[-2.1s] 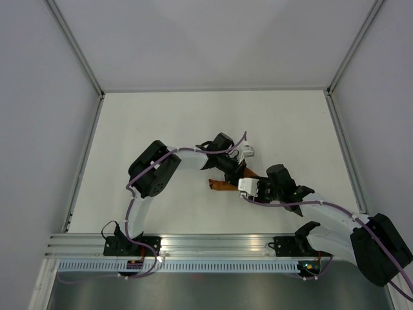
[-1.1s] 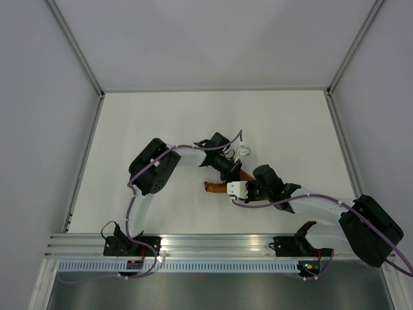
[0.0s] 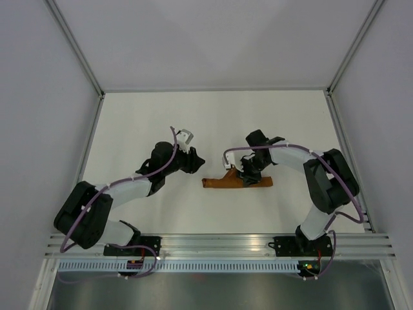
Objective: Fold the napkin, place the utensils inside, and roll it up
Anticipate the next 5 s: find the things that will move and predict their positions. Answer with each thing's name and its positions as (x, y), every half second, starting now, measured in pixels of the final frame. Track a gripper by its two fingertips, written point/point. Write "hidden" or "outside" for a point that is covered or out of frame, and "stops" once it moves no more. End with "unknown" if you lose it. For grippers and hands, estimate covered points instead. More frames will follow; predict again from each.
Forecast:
robot's left gripper: (198, 157)/(205, 161) (214, 168)/(221, 176) (230, 181)/(233, 192) (235, 185)/(236, 187) (238, 185)/(238, 185) (240, 183)/(240, 183) (241, 185)/(241, 185) (241, 186)/(241, 186) (239, 192)/(239, 192) (238, 192)/(239, 193) (229, 178)/(232, 182)
robot's right gripper: (244, 185)/(243, 182) (243, 185)/(243, 182) (243, 188)/(242, 186) (243, 190)/(243, 188) (247, 184)/(248, 176) (259, 172)/(264, 160) (253, 196)/(254, 182) (251, 191)/(252, 179) (253, 195)/(252, 181) (249, 191)/(249, 187) (249, 190)/(248, 186)

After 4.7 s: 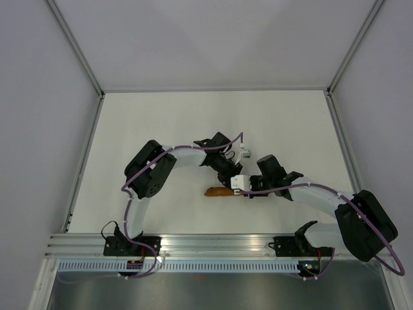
brown rolled napkin: (238, 190) (239, 188) (239, 185) (239, 185) (239, 185) (239, 185) (239, 184) (240, 178) (246, 173) (249, 171) (250, 171)
robot's left gripper: (237, 190)/(238, 192) (218, 169)/(223, 173) (199, 153)/(207, 158) (217, 164)/(225, 174) (237, 181)/(241, 194) (238, 177)/(242, 190) (242, 183)/(242, 186) (240, 177)/(241, 179) (249, 173)/(250, 175) (253, 170)/(255, 171) (254, 170)/(256, 171)
robot's right gripper: (249, 191)/(249, 187) (249, 190)/(248, 185) (249, 187)/(248, 184) (249, 186)/(248, 184) (249, 186)/(248, 184) (249, 187)/(248, 185) (249, 188)/(248, 183) (250, 164)/(254, 158) (269, 151)/(275, 148) (274, 164)/(278, 162) (264, 168)/(267, 166)

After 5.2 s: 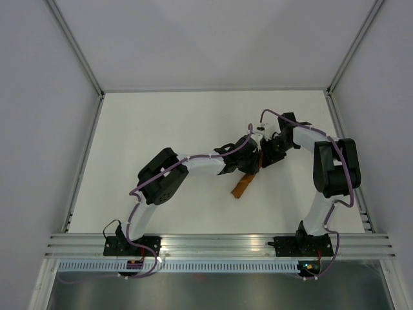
robot's left gripper: (253, 170)/(258, 172) (253, 170)/(259, 172) (253, 169)/(259, 171) (253, 169)/(259, 171) (253, 169)/(258, 170) (253, 169)/(258, 170) (252, 169)/(259, 170) (252, 168)/(259, 170) (245, 166)/(263, 170) (238, 165)/(256, 169) (228, 168)/(247, 172)
robot's right gripper: (263, 166)/(266, 165) (261, 161)/(264, 160) (259, 160)/(262, 158) (259, 159)/(262, 158) (260, 157)/(264, 155) (256, 158)/(262, 155) (255, 160)/(260, 158) (254, 160)/(259, 158) (252, 159)/(257, 157) (252, 159)/(257, 157) (251, 156)/(256, 154)

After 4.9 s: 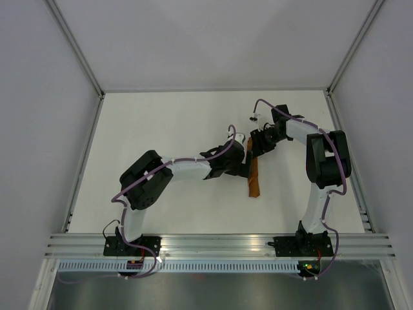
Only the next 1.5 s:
robot's left gripper: (231, 167)/(249, 171) (223, 167)/(242, 171) (221, 165)/(240, 169) (214, 152)/(233, 155)
robot's right gripper: (251, 156)/(256, 154) (251, 156)/(257, 153) (250, 154)/(256, 151) (264, 133)/(271, 130)

